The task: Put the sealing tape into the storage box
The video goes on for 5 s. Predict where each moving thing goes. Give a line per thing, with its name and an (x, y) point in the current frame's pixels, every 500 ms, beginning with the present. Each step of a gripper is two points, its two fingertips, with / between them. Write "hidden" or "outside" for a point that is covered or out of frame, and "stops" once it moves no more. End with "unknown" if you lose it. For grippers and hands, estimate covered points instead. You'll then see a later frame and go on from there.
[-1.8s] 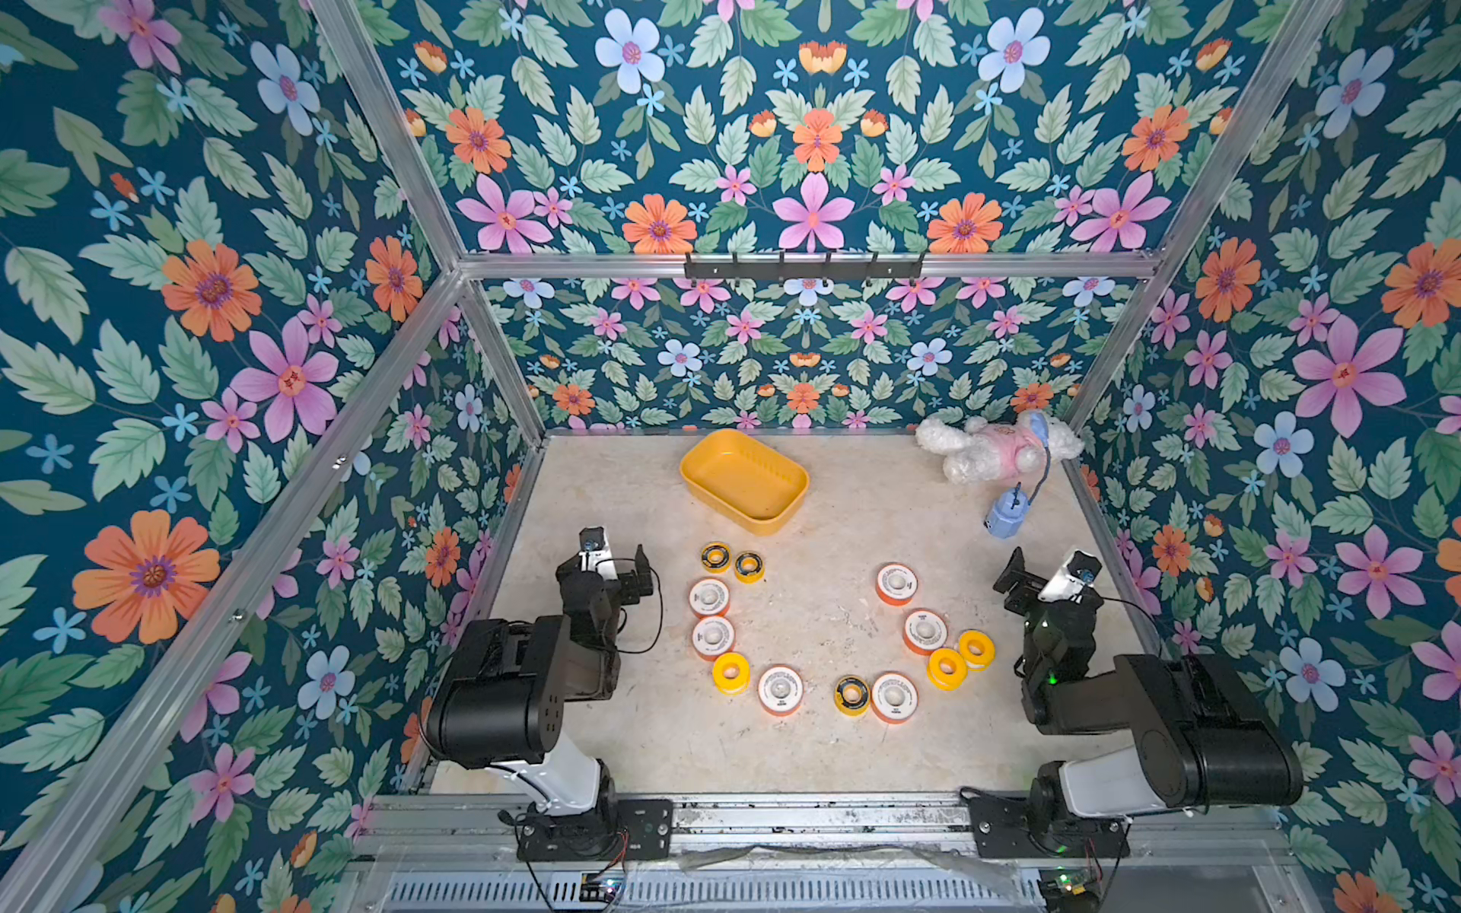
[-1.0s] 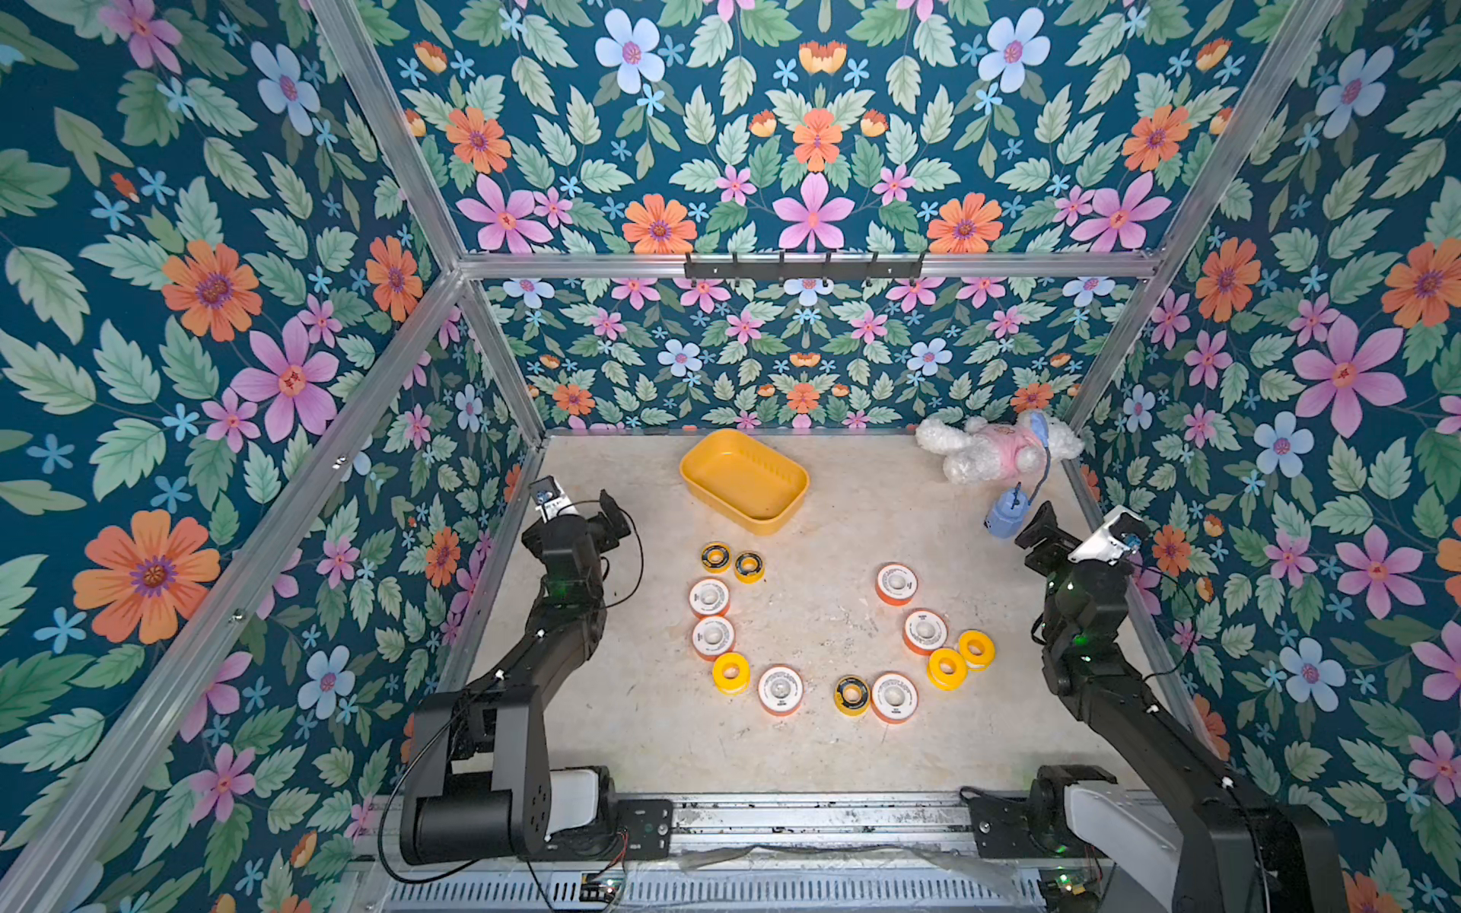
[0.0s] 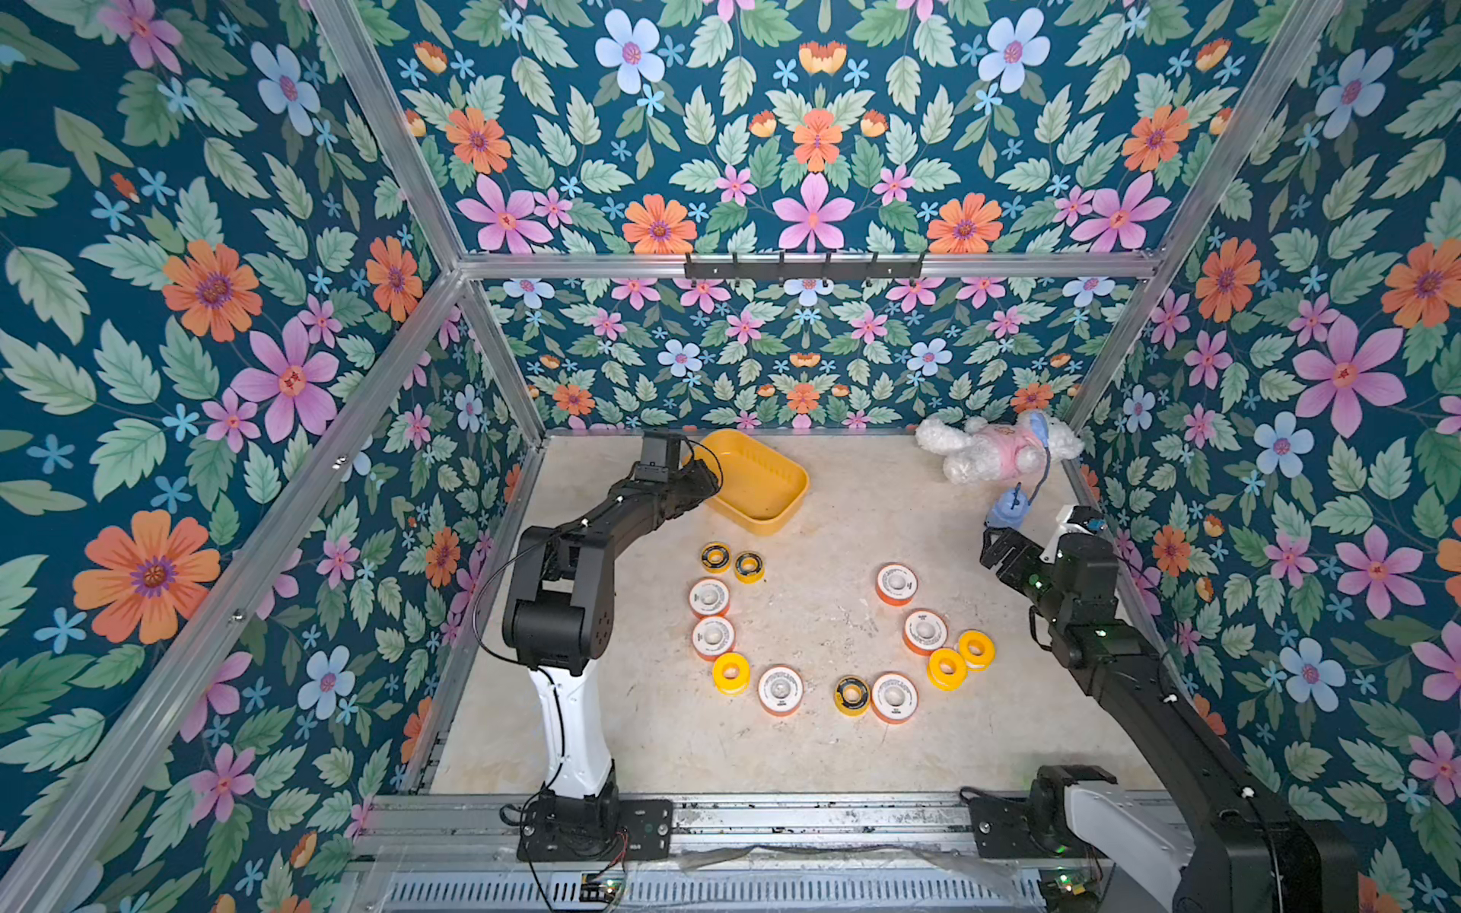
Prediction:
yellow storage box: (751, 479) (767, 484) (796, 515) (815, 548) (820, 564) (824, 580) stops
left gripper: (710, 472)/(717, 486) (724, 479)/(728, 491) (753, 491)/(758, 502) (774, 518)/(778, 530) (775, 534)/(781, 546) (776, 550)/(783, 561) (744, 568)/(756, 573) (735, 575)/(748, 578) (728, 581)/(742, 583) stops
right gripper: (984, 532)/(989, 561) (984, 532)/(989, 561) (983, 536)/(988, 565) (982, 543)/(986, 571) (957, 550)/(964, 576) (931, 557)/(943, 582) (890, 561)/(904, 580) (888, 569)/(900, 589) stops

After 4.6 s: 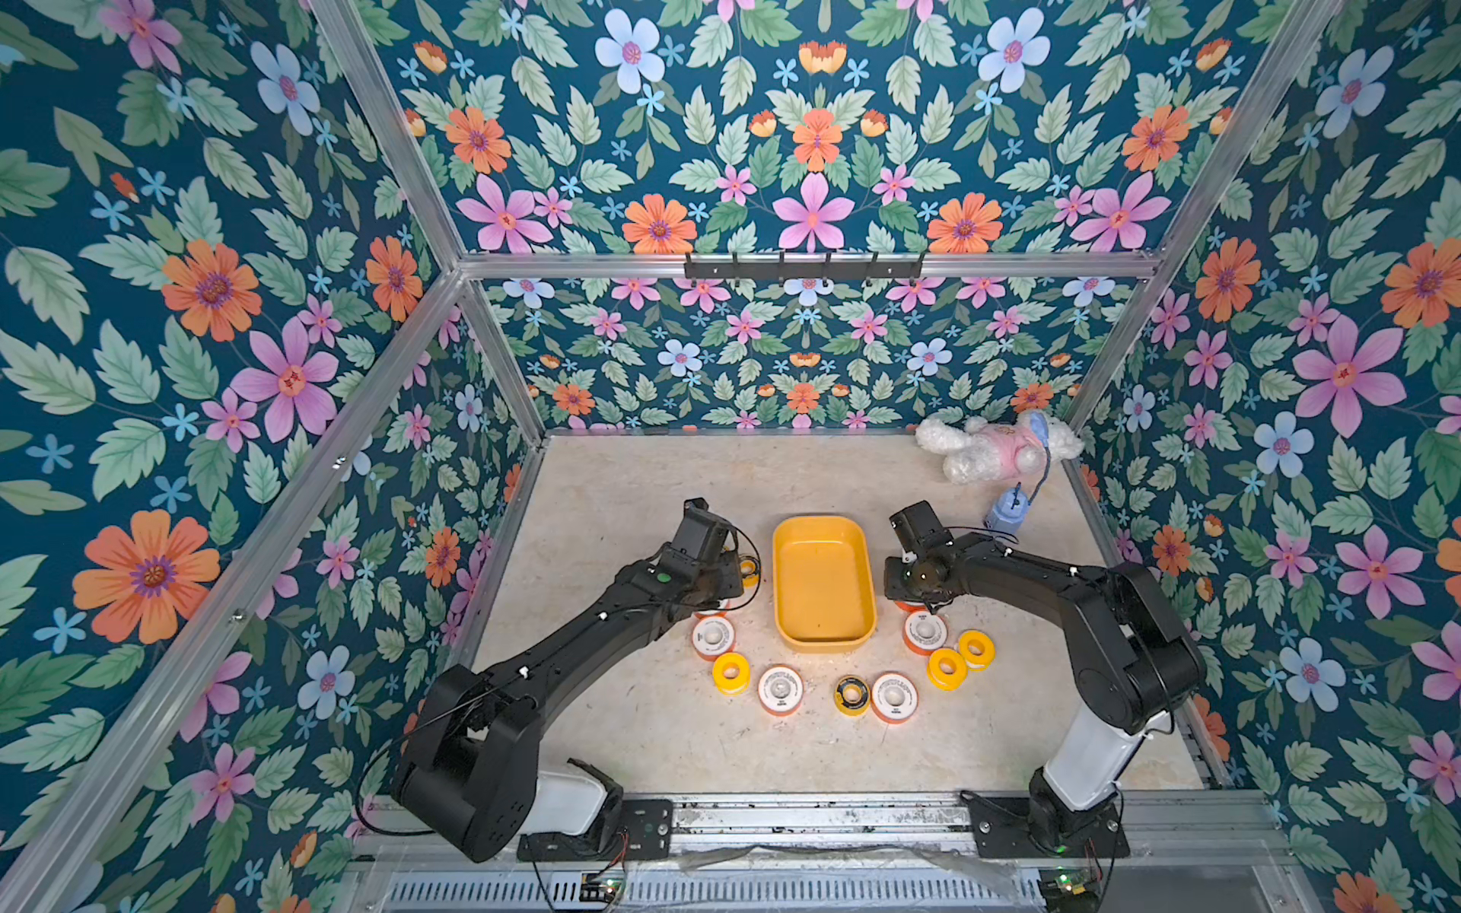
white and orange tape roll: (906, 587) (904, 582) (907, 567) (879, 541) (845, 536) (835, 543) (837, 549) stops
left gripper: (726, 587)/(740, 589) (724, 587)/(737, 589) (724, 587)/(737, 589) (724, 587)/(737, 589) (724, 587)/(737, 589) (724, 587)/(737, 589) (724, 587)/(737, 589) (723, 587)/(737, 589) (714, 591)/(727, 594) (699, 596)/(709, 602) (699, 599)/(707, 608)
right gripper: (886, 577)/(893, 596) (883, 573)/(890, 591) (893, 557)/(898, 574) (864, 531)/(873, 549) (829, 529)/(839, 547) (818, 535)/(827, 553) (819, 540)/(828, 557) (818, 540)/(829, 558) (842, 525)/(852, 543) (900, 521)/(913, 547) (910, 533)/(924, 561)

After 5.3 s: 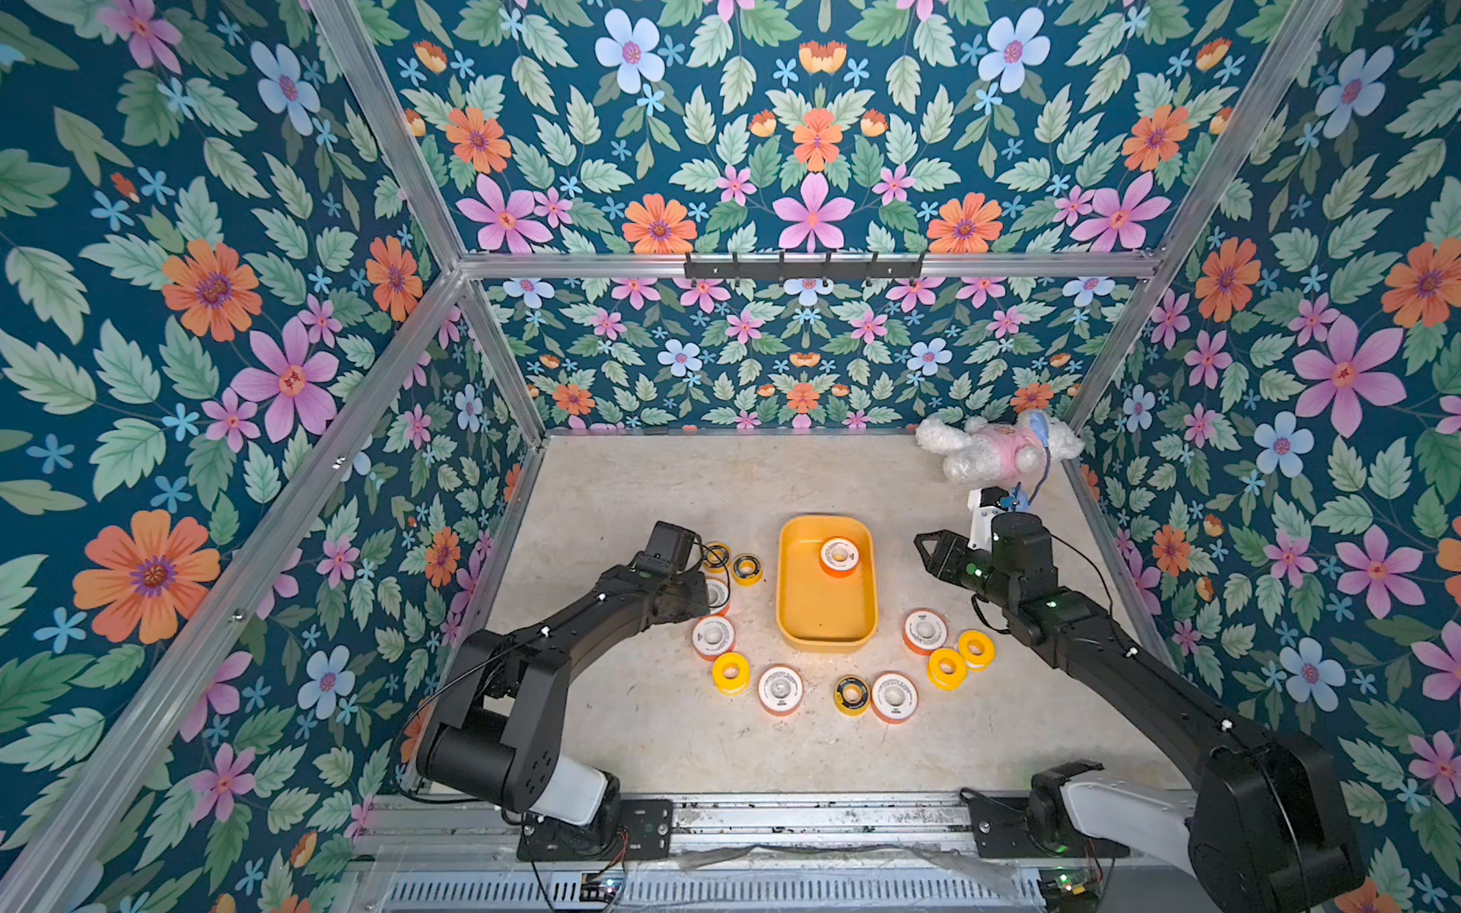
white and orange tape roll: (710, 596) (710, 598) (710, 599) (710, 590) (722, 577) (766, 577) (806, 582) (823, 588) (830, 591) stops
left gripper: (699, 600)/(705, 612) (702, 599)/(710, 612) (705, 597)/(712, 610) (704, 589)/(711, 603) (717, 576)/(724, 590) (761, 574)/(767, 589) (800, 581)/(806, 596) (817, 587)/(824, 601) (826, 589)/(833, 603) stops
right gripper: (915, 539)/(929, 568) (913, 542)/(927, 571) (909, 546)/(923, 573) (887, 554)/(901, 577) (869, 561)/(883, 581) stops

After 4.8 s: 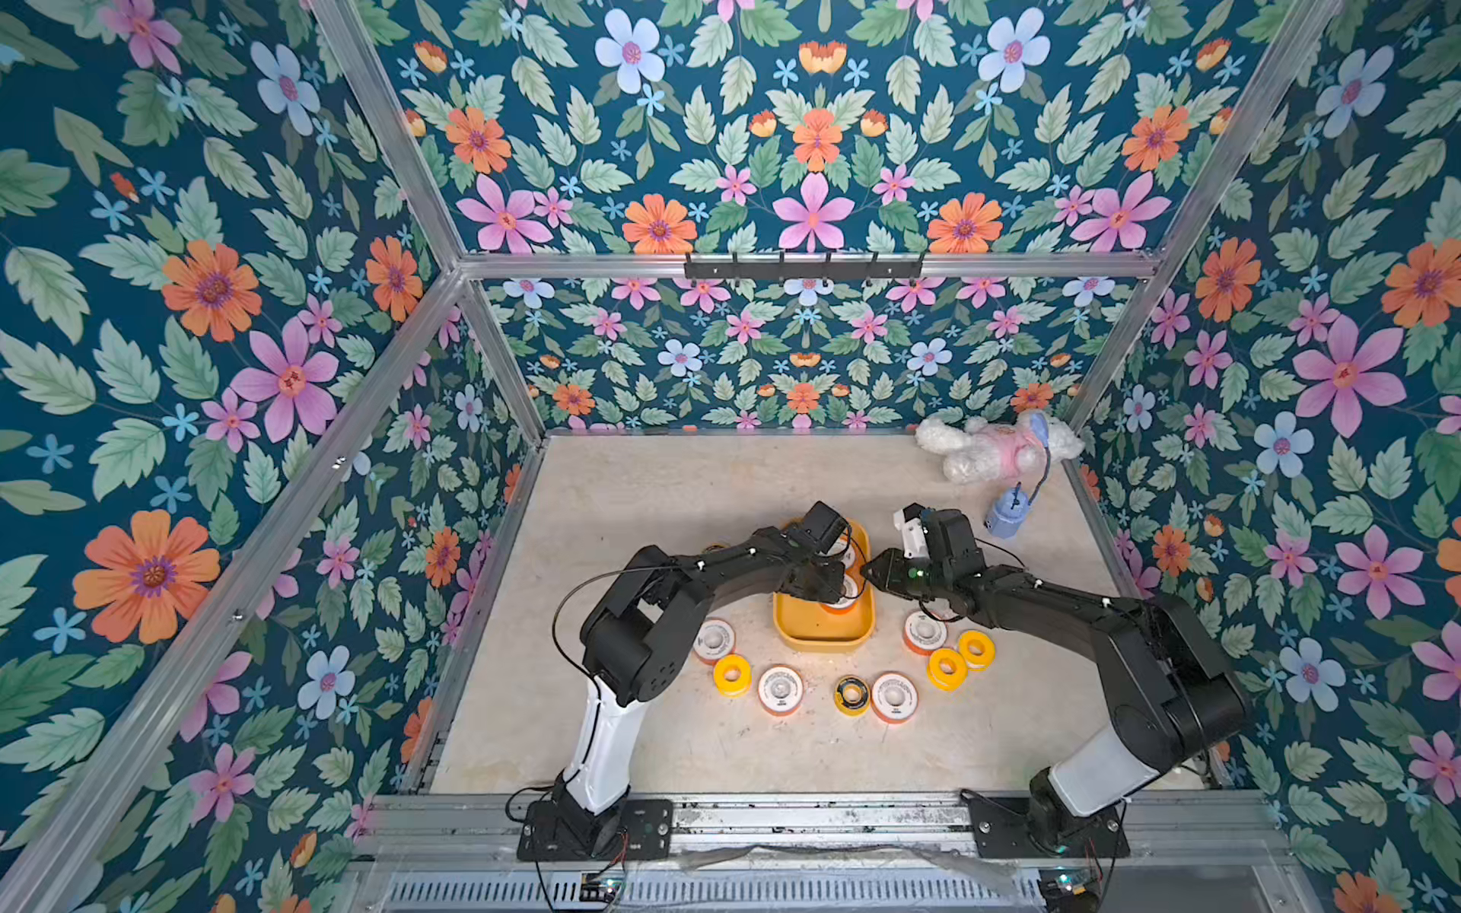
white and orange tape roll: (925, 630) (925, 630) (925, 630) (925, 630) (925, 630) (925, 630) (922, 630) (920, 630) (917, 628) (904, 607) (880, 580)
left gripper: (833, 587)/(840, 600) (831, 584)/(840, 600) (829, 575)/(838, 587) (790, 582)/(801, 589) (749, 584)/(762, 589) stops
right gripper: (863, 566)/(877, 584) (863, 566)/(877, 584) (872, 555)/(883, 575) (899, 571)/(911, 593) (909, 605)/(920, 625) (899, 616)/(911, 637) (896, 619)/(907, 639) (893, 621)/(903, 642) (890, 622)/(899, 642) (882, 602)/(893, 622) (864, 572)/(878, 593)

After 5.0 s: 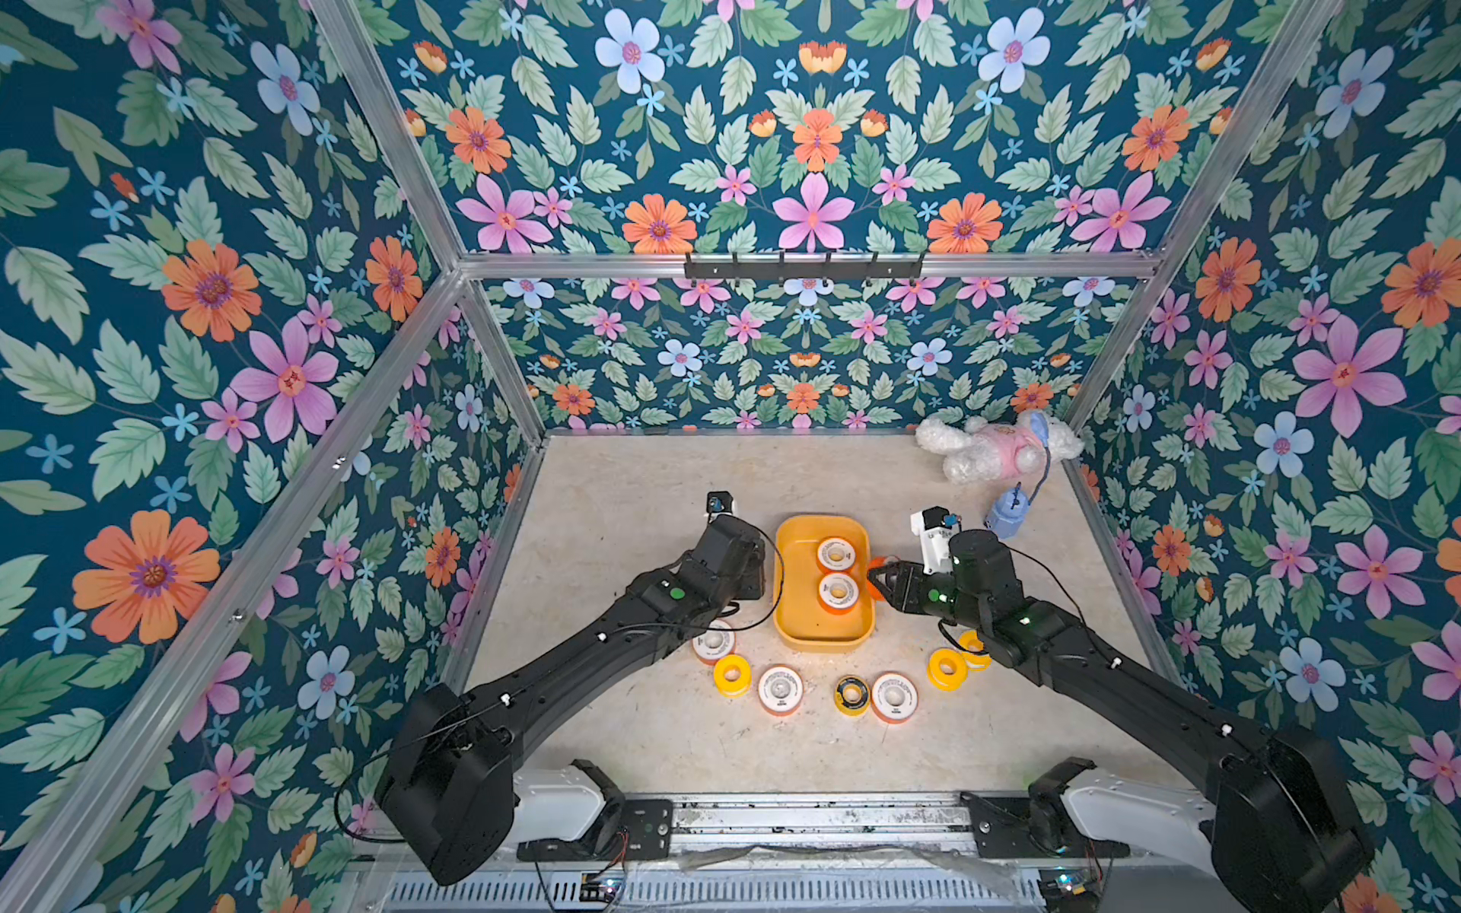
white and orange tape roll: (883, 580) (838, 584) (821, 602) (825, 614) (830, 620) stops
left gripper: (749, 589)/(762, 593) (758, 596)/(771, 601) (771, 602)/(782, 609) (774, 605)/(785, 615) (774, 607)/(785, 616) (774, 607)/(785, 616) (774, 607)/(785, 616) (772, 606)/(783, 614) (753, 595)/(767, 599) (719, 586)/(735, 589) (713, 571)/(735, 569)
right gripper: (868, 573)/(881, 593) (822, 575)/(838, 597) (804, 595)/(820, 613) (806, 607)/(822, 625) (810, 616)/(826, 632) (816, 623)/(831, 637) (820, 622)/(834, 638) (825, 612)/(838, 631) (847, 584)/(859, 605) (865, 584)/(877, 607) (865, 584)/(877, 607)

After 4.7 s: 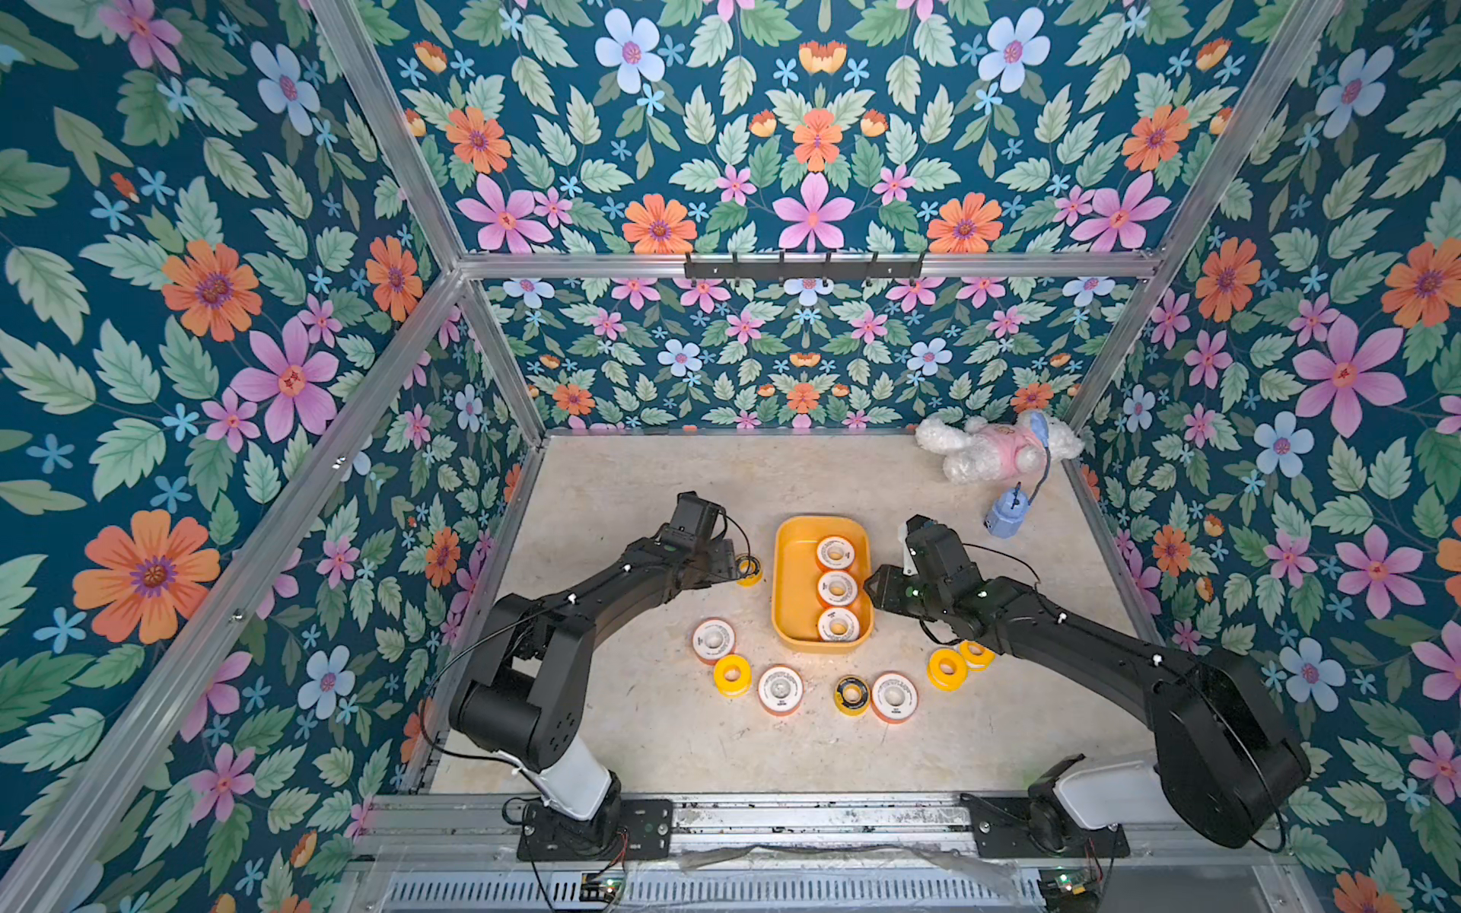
left gripper: (712, 575)/(733, 573) (714, 568)/(737, 565) (716, 564)/(735, 564) (713, 566)/(730, 566) (746, 562)/(762, 563) (789, 557)/(805, 559) (800, 562)/(816, 564) stops

